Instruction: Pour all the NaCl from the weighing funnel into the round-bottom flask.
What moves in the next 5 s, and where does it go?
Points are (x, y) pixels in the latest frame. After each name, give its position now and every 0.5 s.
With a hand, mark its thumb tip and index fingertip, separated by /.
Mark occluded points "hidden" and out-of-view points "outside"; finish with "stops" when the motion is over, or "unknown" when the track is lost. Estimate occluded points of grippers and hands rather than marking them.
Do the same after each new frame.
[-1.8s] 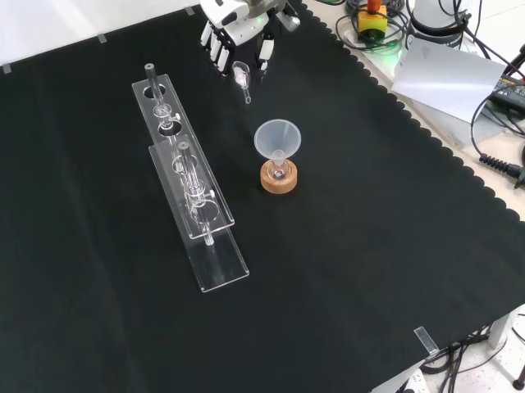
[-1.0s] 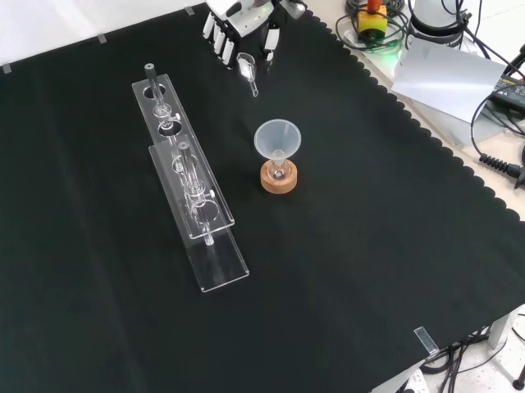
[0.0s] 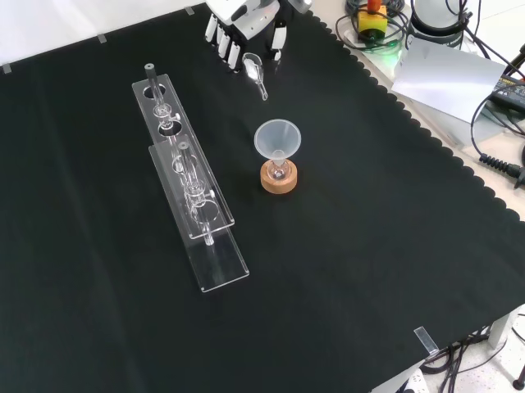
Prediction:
glass weighing funnel: (254, 71) (259, 79) (266, 84) (270, 87) (267, 89) (263, 90) stops
five-fingered robot hand: (276, 67)/(239, 70) (280, 74)/(243, 79) (286, 79)/(251, 85) (289, 83)/(254, 89) (285, 84)/(251, 91) (282, 85)/(248, 92) (281, 85)/(248, 94) stops

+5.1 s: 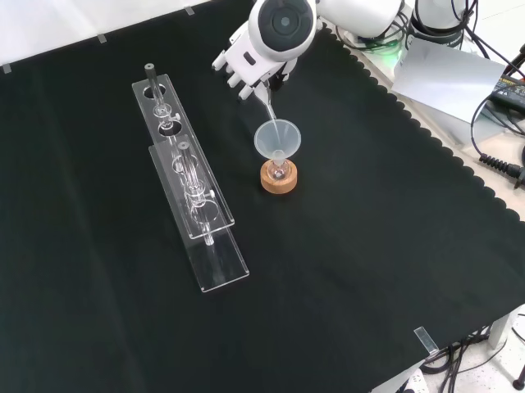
five-fingered robot hand: (281, 85)/(249, 97) (280, 84)/(249, 96) (280, 83)/(249, 95) (280, 83)/(249, 94) (280, 84)/(250, 96) (281, 86)/(253, 101) (284, 88)/(255, 104) (283, 87)/(254, 102) (283, 87)/(254, 104) (283, 88)/(255, 105) (283, 89)/(255, 108)

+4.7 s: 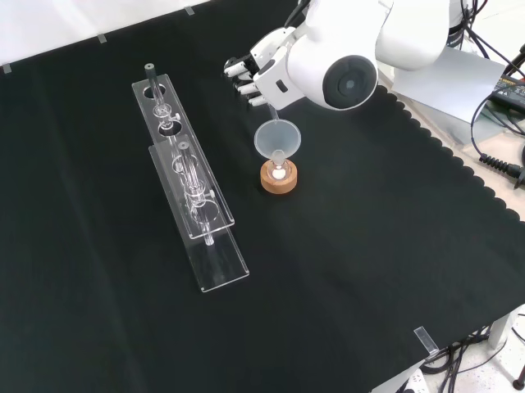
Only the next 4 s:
glass weighing funnel: (270, 99) (270, 100) (271, 101) (271, 101) (272, 102) (271, 101) (270, 99) (267, 96) (257, 89)
five-fingered robot hand: (283, 88)/(255, 106) (283, 89)/(256, 108) (284, 90)/(256, 111) (284, 91)/(257, 111) (285, 91)/(257, 113) (284, 91)/(256, 111) (284, 88)/(255, 107) (282, 85)/(252, 99) (275, 80)/(243, 90)

